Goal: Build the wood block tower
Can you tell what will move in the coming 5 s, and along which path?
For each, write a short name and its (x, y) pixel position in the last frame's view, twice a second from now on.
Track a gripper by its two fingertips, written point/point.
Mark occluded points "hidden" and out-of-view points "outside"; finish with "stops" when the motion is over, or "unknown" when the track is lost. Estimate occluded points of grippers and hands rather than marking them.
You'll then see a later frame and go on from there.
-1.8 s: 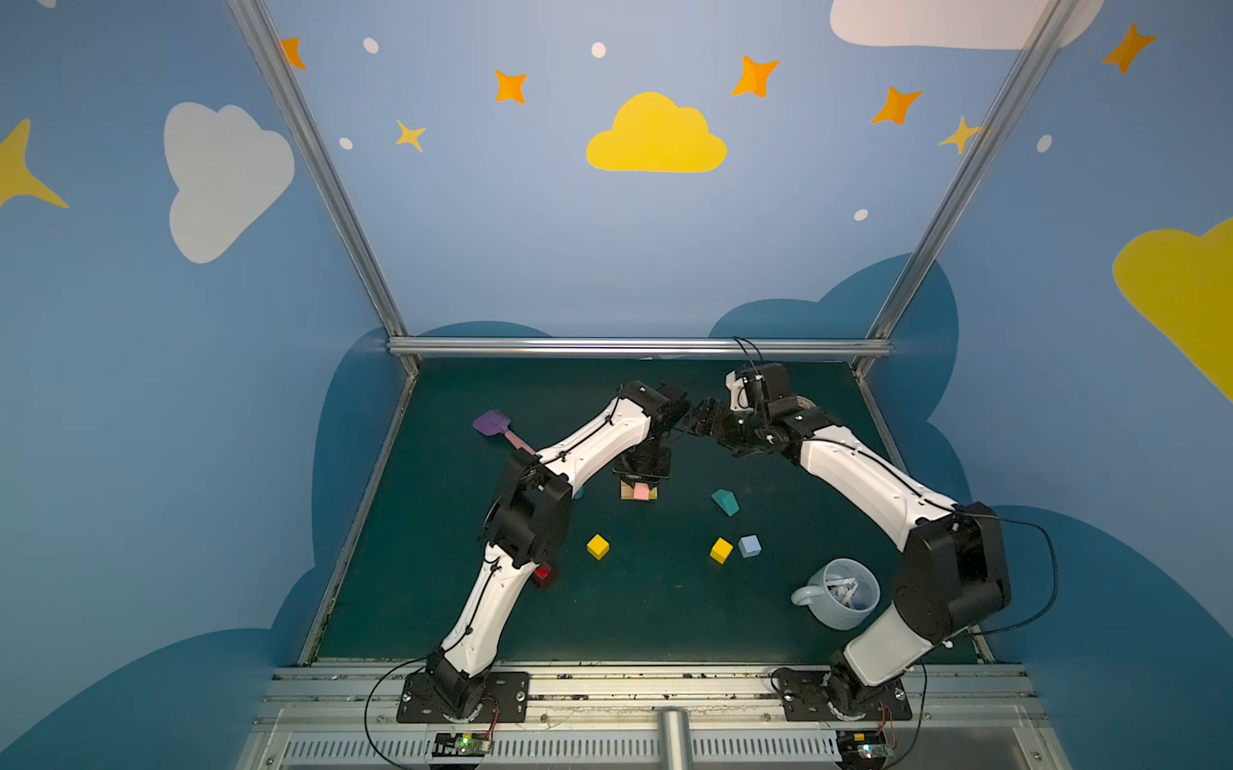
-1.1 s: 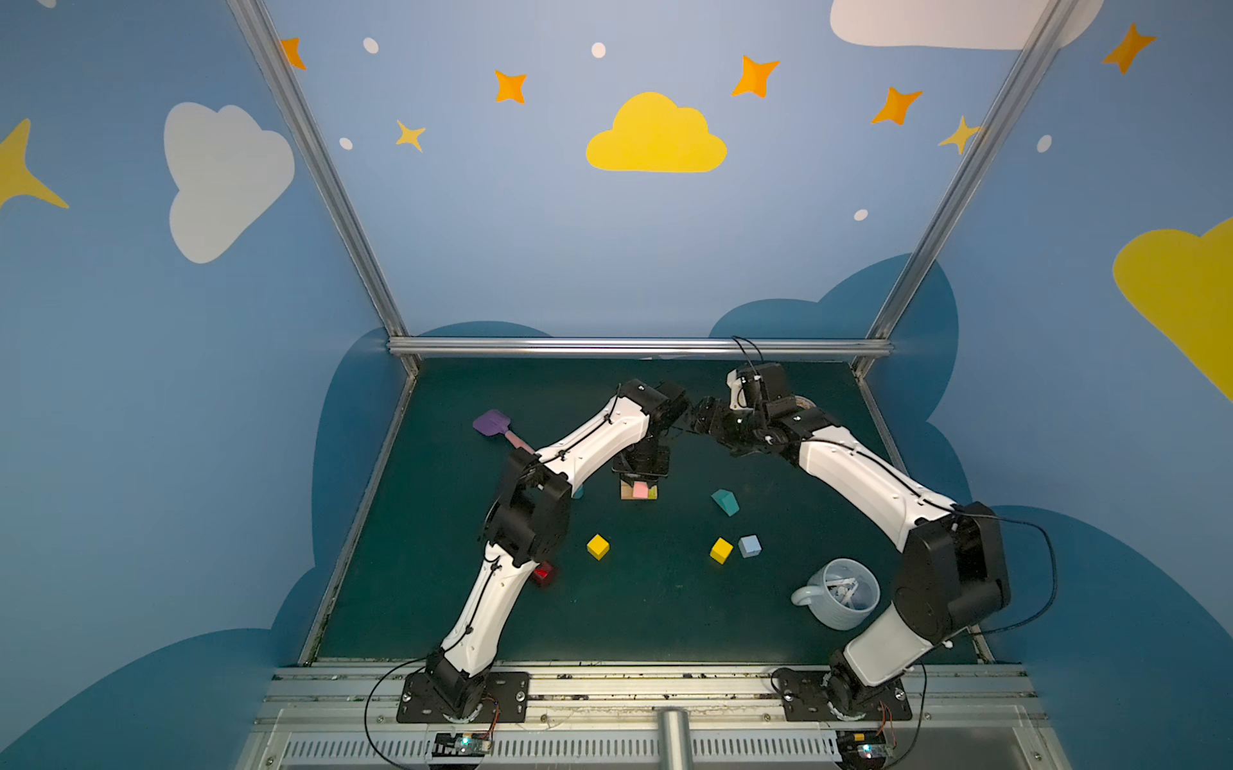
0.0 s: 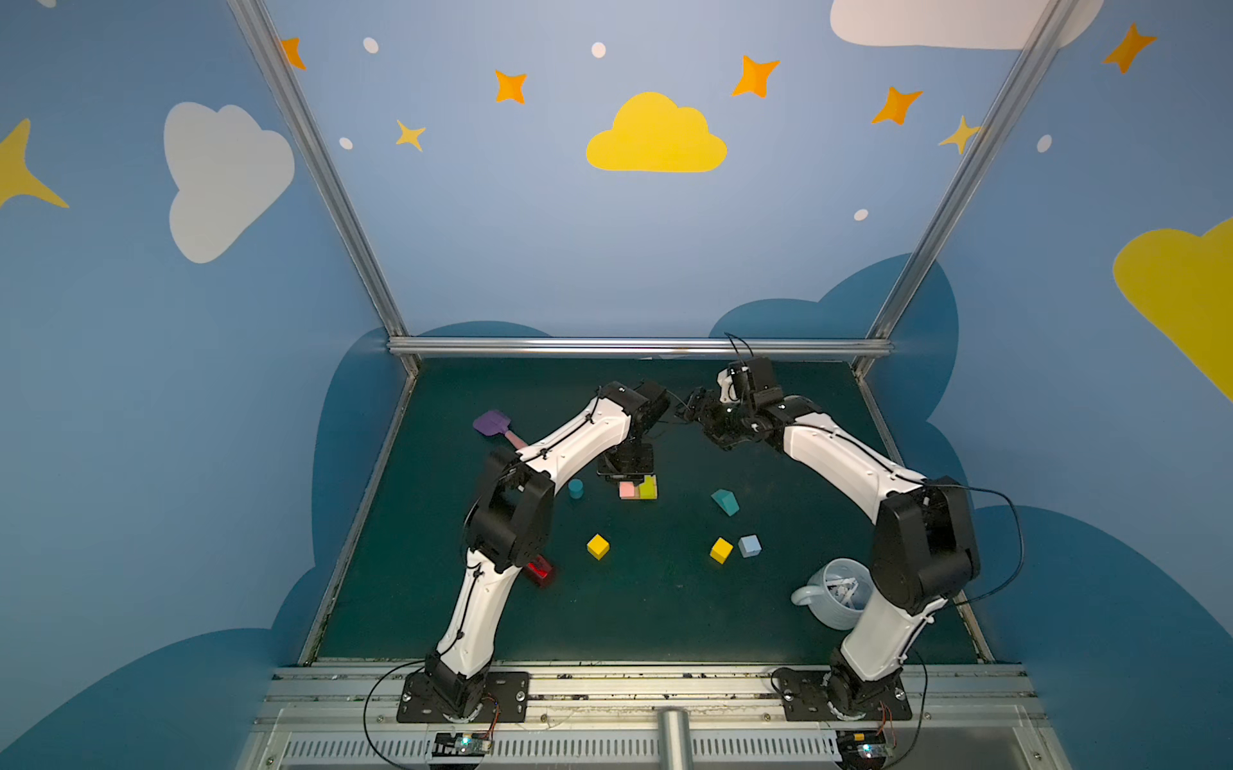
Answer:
right gripper: (676, 412)/(688, 395) (676, 397)/(688, 379) (696, 364)/(707, 348) (722, 406)/(734, 389) (728, 426)/(740, 410) (733, 446)/(746, 430) (734, 458)/(748, 442) stops

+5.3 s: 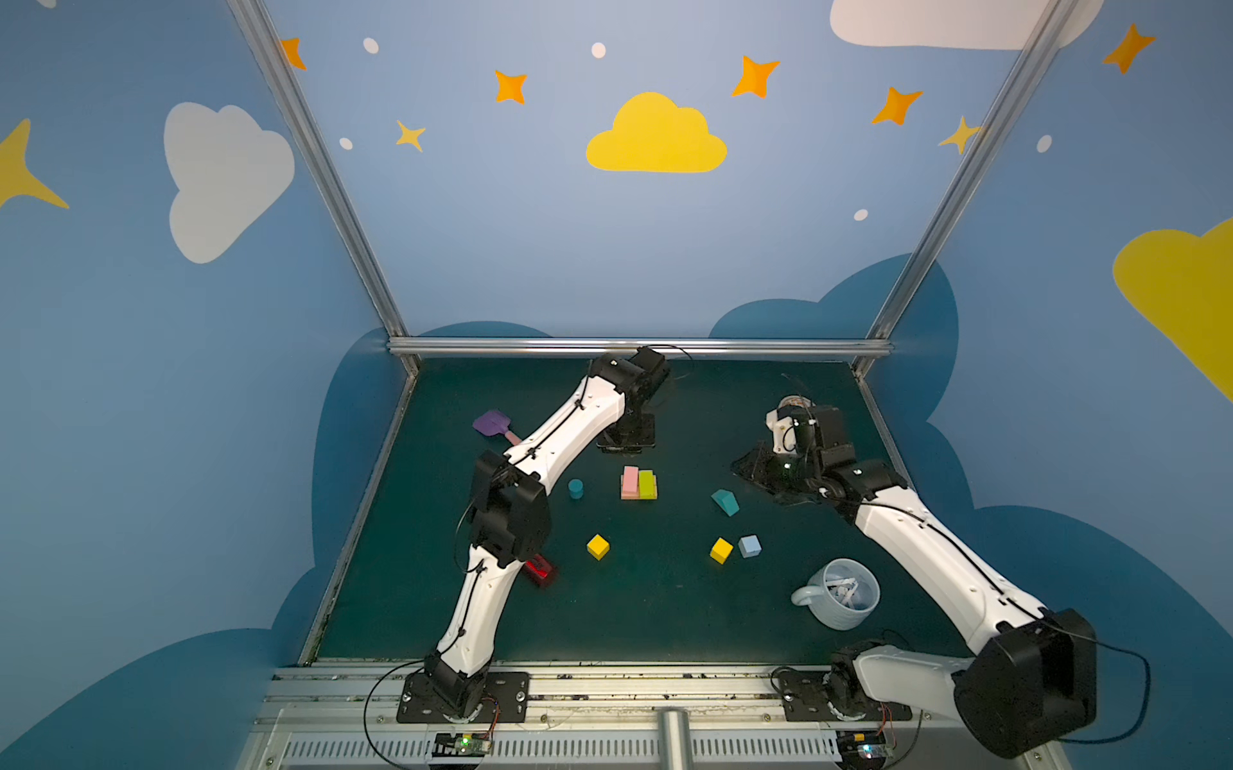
right gripper: (730, 470)/(742, 456) (682, 508)/(689, 500) (652, 525)/(658, 519) (647, 527)/(653, 522) (645, 519)/(651, 513) (644, 508)/(649, 504) stops

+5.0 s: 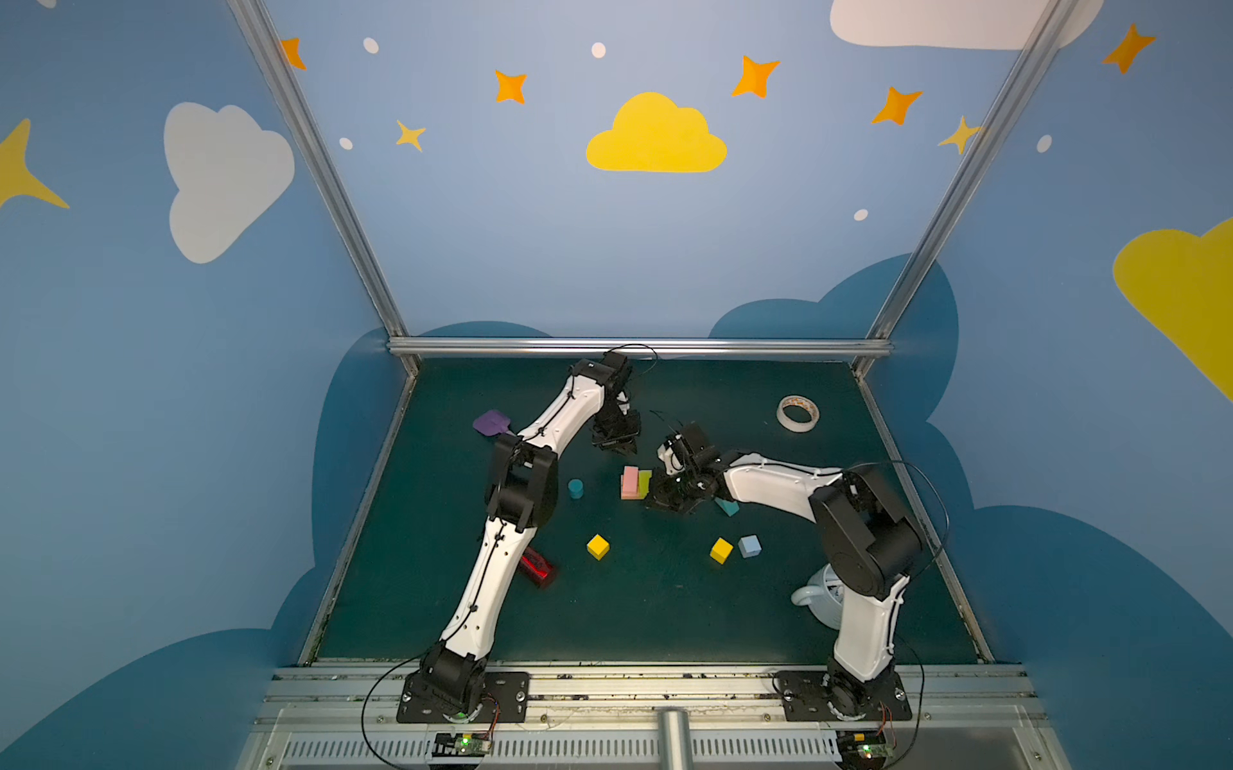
right gripper: (640, 506)/(645, 502) (652, 495)/(658, 490) (663, 481)/(669, 475) (655, 478)/(659, 472) stops

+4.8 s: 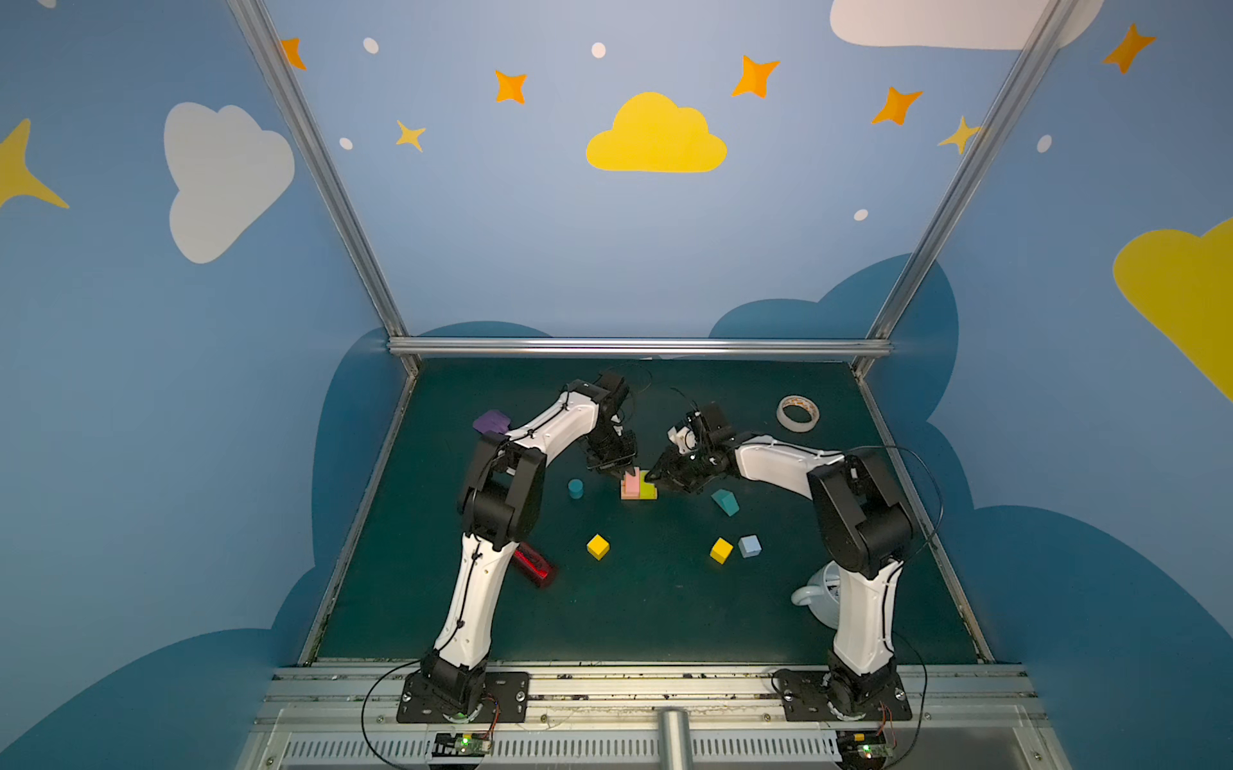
left gripper: (622, 474)/(636, 470) (620, 466)/(636, 462) (612, 467)/(628, 461) (610, 475)/(623, 468) (613, 475)/(626, 468) (616, 475)/(628, 468) (610, 484)/(625, 477) (600, 497)/(619, 492) (590, 511)/(613, 507) (575, 543)/(605, 533) (581, 552)/(610, 539)
right gripper: (647, 479)/(653, 474) (655, 472)/(661, 466) (661, 505)/(667, 499) (649, 511)/(654, 506) (646, 508)/(651, 502) (647, 504)/(653, 499) (655, 507)/(661, 500) (667, 510)/(674, 503) (679, 514)/(687, 506) (698, 528)/(708, 519) (706, 533)/(718, 523)

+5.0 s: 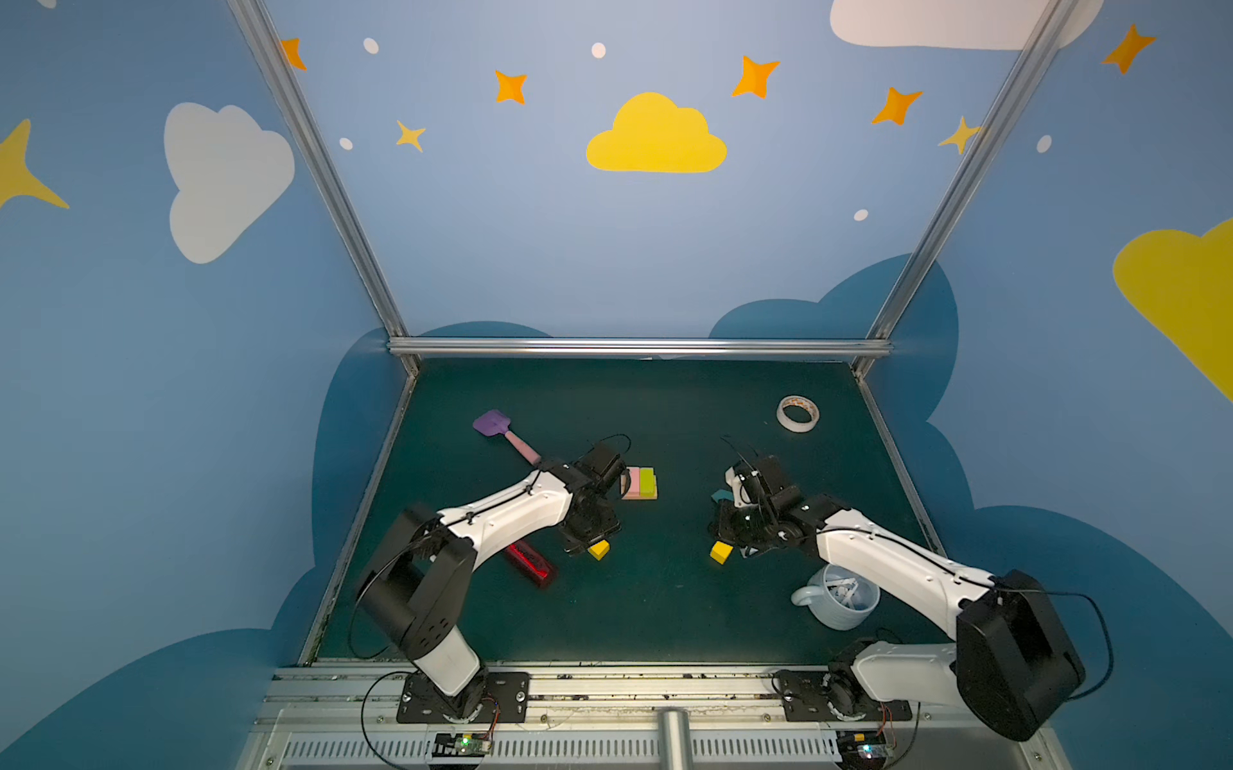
yellow cube: (597, 547) (600, 549) (603, 549) (602, 551) (602, 551) (606, 542) (612, 524) (624, 473) stops
left gripper: (582, 552)/(611, 539) (587, 550)/(612, 541) (591, 549)/(615, 543) (591, 549)/(615, 546) (591, 550)/(615, 547) (594, 543)/(617, 539) (600, 526)/(623, 522) (614, 472)/(636, 471) stops
right gripper: (707, 533)/(719, 524) (723, 543)/(736, 537) (724, 545)/(738, 537) (724, 545)/(738, 537) (724, 545)/(738, 537) (725, 545)/(738, 537) (726, 545)/(740, 537) (728, 540)/(742, 532) (735, 534)/(747, 526) stops

